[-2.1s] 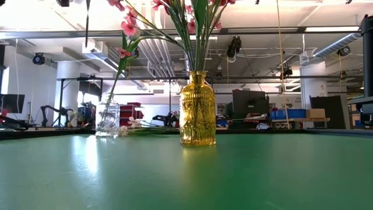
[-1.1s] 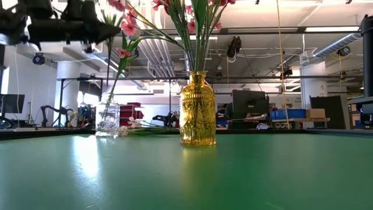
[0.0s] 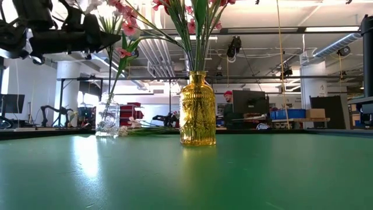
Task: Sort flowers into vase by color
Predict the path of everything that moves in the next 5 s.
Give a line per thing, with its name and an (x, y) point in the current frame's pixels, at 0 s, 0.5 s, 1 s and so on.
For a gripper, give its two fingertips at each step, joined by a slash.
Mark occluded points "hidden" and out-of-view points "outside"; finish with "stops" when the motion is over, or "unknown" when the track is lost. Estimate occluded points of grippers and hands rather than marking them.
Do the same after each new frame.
white flower bunch: (108, 44) (106, 50) (105, 56) (105, 60) (106, 65) (108, 71) stops
robot's left gripper: (120, 38)/(120, 38) (121, 48)/(121, 48) (118, 54)/(118, 54) (119, 59)/(119, 59) (118, 62)/(120, 60) (118, 76)/(122, 71) (117, 83)/(122, 77) (114, 81)/(119, 74) (112, 76)/(116, 68) (105, 80)/(110, 74) (96, 75)/(103, 66)
robot's right gripper: outside (203, 14)/(208, 20) (207, 27)/(212, 32) (209, 42)/(214, 48) (209, 52)/(215, 58) (209, 52)/(216, 59) (211, 57)/(217, 64) stops

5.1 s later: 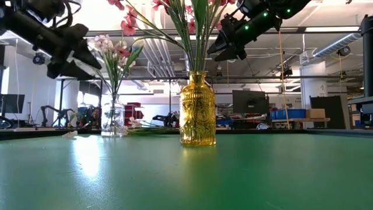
white flower bunch: (154, 130) (154, 130) (154, 130) (154, 130) (154, 130) (154, 130) (155, 128) (159, 122) (166, 93) (171, 55) hidden
robot's left gripper: (93, 77)/(101, 68) (84, 67)/(93, 57) (82, 49)/(88, 39) (93, 32)/(98, 22) (98, 29)/(103, 18) (97, 22)/(102, 12) (100, 24)/(105, 15) (103, 22)/(108, 13) (103, 14)/(108, 5) (111, 1)/outside outside
robot's right gripper: (209, 55)/(216, 62) (198, 73)/(204, 79) (191, 101)/(196, 107) (189, 114)/(193, 119) (185, 124)/(190, 126) (185, 132)/(190, 134) (189, 137)/(190, 137) (192, 130)/(192, 130) (195, 104)/(195, 104) (203, 66)/(203, 66) (204, 31)/(204, 31)

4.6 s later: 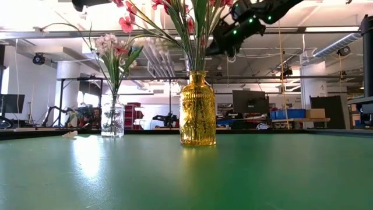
white flower bunch: (173, 45) hidden hidden hidden hidden hidden hidden hidden hidden (91, 12) (96, 26)
robot's left gripper: (112, 1)/outside outside outside outside outside outside outside outside outside outside (104, 24)/(104, 24)
robot's right gripper: (205, 59)/(205, 59) (201, 18)/(201, 18) outside outside outside outside outside outside outside/(178, 1) outside/(179, 3) (175, 1)/(179, 8)

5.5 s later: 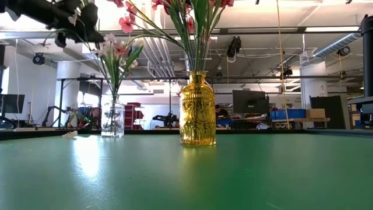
white flower bunch: (96, 35) (98, 39) (100, 42) (102, 44) (105, 46) (106, 48) (108, 51) (110, 54) (111, 59) (111, 62) (111, 63)
robot's left gripper: (104, 39)/(104, 39) (107, 46)/(107, 46) (112, 48)/(112, 48) (117, 49)/(117, 49) (118, 53)/(118, 53) (120, 57)/(120, 57) (116, 58)/(118, 58) (109, 52)/(116, 51) (107, 48)/(112, 46) (111, 48)/(112, 48) (113, 59)/(113, 59)

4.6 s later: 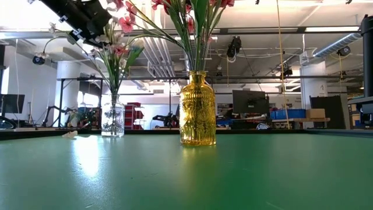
robot's left gripper: (112, 50)/(112, 50) (113, 60)/(114, 60) (107, 56)/(112, 54) (105, 54)/(111, 52) (106, 55)/(112, 53) (106, 55)/(112, 53) (104, 52)/(110, 50) (95, 46)/(104, 42) (82, 35)/(90, 29) (75, 9)/outside outside
robot's right gripper: (175, 3)/(179, 10) (175, 3)/(179, 11) (175, 3)/(179, 11) (175, 4)/(179, 12) (175, 3)/(178, 11) (175, 4)/(179, 11) (175, 4)/(179, 11) (175, 4)/(179, 11) (177, 3)/(181, 10) outside outside

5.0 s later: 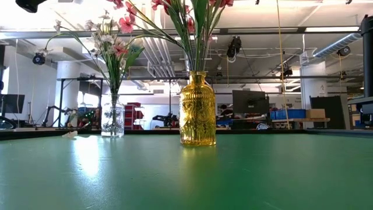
robot's right gripper: outside outside outside outside outside outside outside outside outside outside/(243, 0) outside/(243, 2)

